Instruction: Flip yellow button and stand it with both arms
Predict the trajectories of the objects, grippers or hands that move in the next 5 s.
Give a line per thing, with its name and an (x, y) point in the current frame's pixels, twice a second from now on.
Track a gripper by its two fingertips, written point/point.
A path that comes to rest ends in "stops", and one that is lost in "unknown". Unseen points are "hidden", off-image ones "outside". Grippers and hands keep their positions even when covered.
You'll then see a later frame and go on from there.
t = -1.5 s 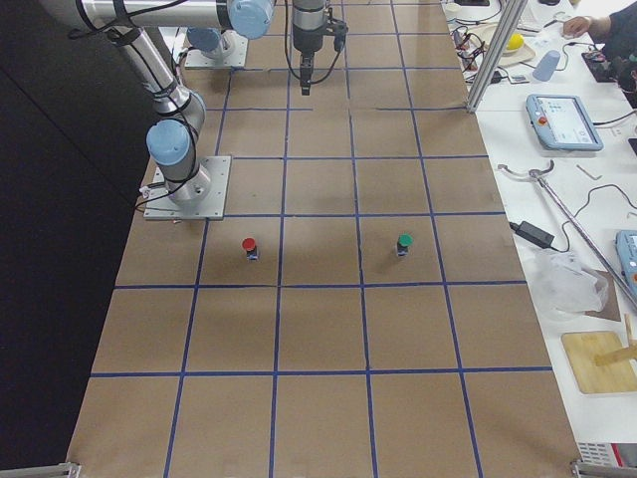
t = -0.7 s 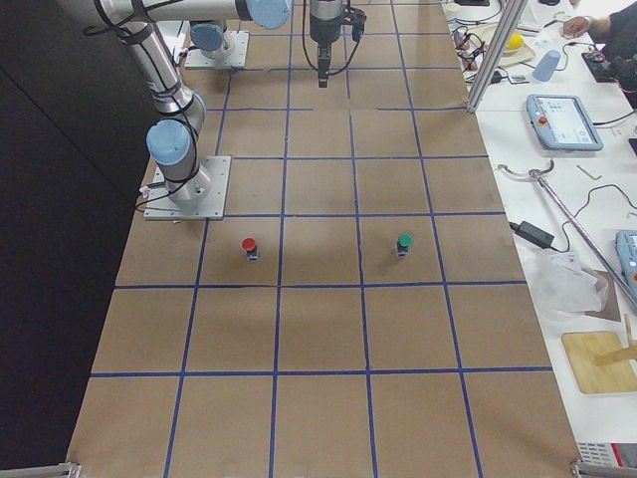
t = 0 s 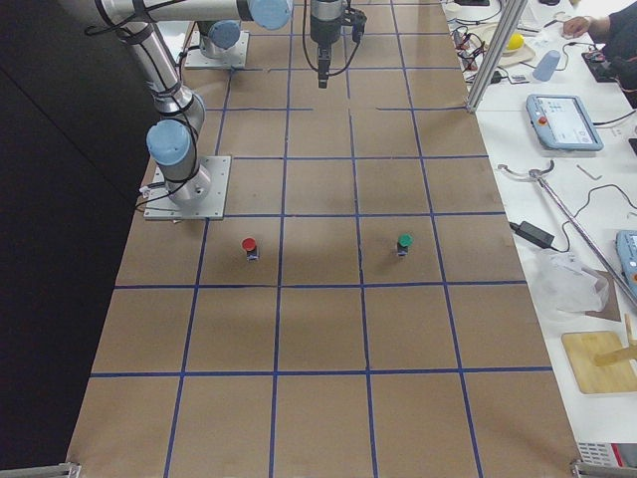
robot's left gripper: outside outside outside/(326, 8) (332, 3)/(324, 10) (332, 5)/(324, 11) (332, 6)/(328, 9) (337, 3)/(333, 6) (332, 5)/(328, 4) (331, 3)/outside (334, 8)/outside (330, 22)/(329, 10)
robot's right gripper: (324, 68)/(323, 88) (325, 68)/(323, 88) (326, 68)/(324, 89) (328, 71)/(325, 91) (330, 91)/(325, 111) (353, 103)/(347, 124) (361, 101)/(355, 122) (366, 91)/(360, 112) (365, 83)/(356, 105) (378, 57)/(356, 78) (380, 27)/(352, 43)

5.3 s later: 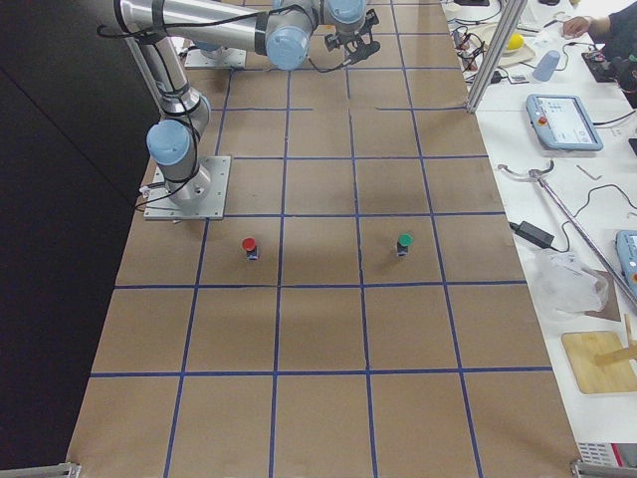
robot's right gripper: (366, 32)/(339, 47) (353, 29)/(327, 43) (350, 19)/(324, 33) (348, 19)/(325, 31) (341, 24)/(333, 28) (342, 25)/(338, 27) (356, 14)/(336, 31) (351, 8)/(334, 34) (348, 10)/(333, 35) (345, 12)/(331, 33) (344, 8)/(330, 30)

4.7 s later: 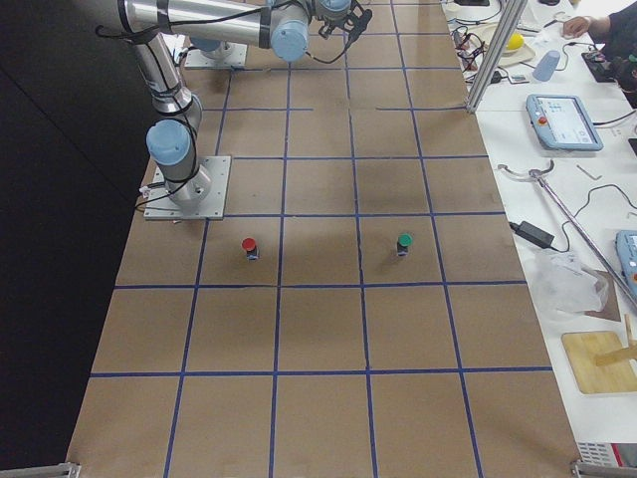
yellow push button: hidden hidden hidden hidden hidden hidden hidden (368, 137) (362, 157) (352, 190) (341, 223)
robot's left gripper: (326, 22)/(326, 10) (326, 22)/(326, 10) (326, 22)/(326, 10) (326, 21)/(325, 8) (326, 21)/(325, 9) (326, 26)/outside (332, 18)/outside (334, 6)/outside (330, 12)/outside outside/(330, 1) outside
robot's right gripper: (344, 11)/(330, 32) (343, 7)/(329, 28) (342, 8)/(329, 27) (340, 14)/(331, 27) (340, 15)/(332, 26) (343, 16)/(335, 27) (367, 41)/(358, 53) (380, 103)/(376, 116) (377, 166)/(380, 177) (355, 210)/(364, 218) (341, 215)/(352, 221)

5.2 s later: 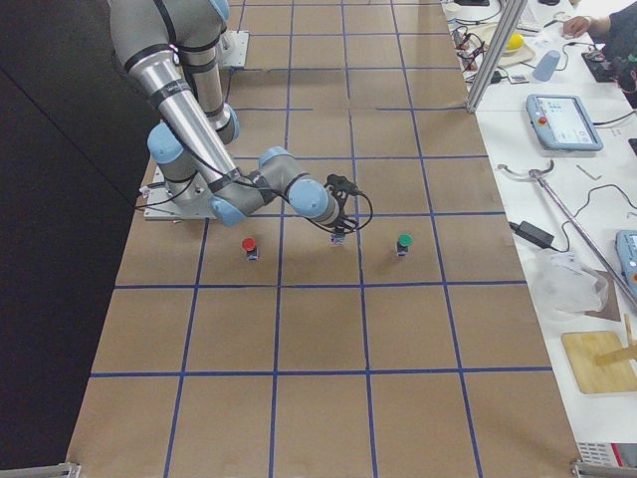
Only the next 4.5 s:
yellow push button: (337, 235) (334, 238) (331, 240) (329, 242) stops
robot's right gripper: (337, 218)/(348, 224) (332, 227)/(343, 232) (328, 228)/(338, 234) (328, 227)/(339, 235) (327, 227)/(339, 237) (326, 223)/(342, 247) (343, 207)/(353, 235) (357, 140)/(356, 164) (341, 86)/(338, 106) (333, 80)/(330, 99)

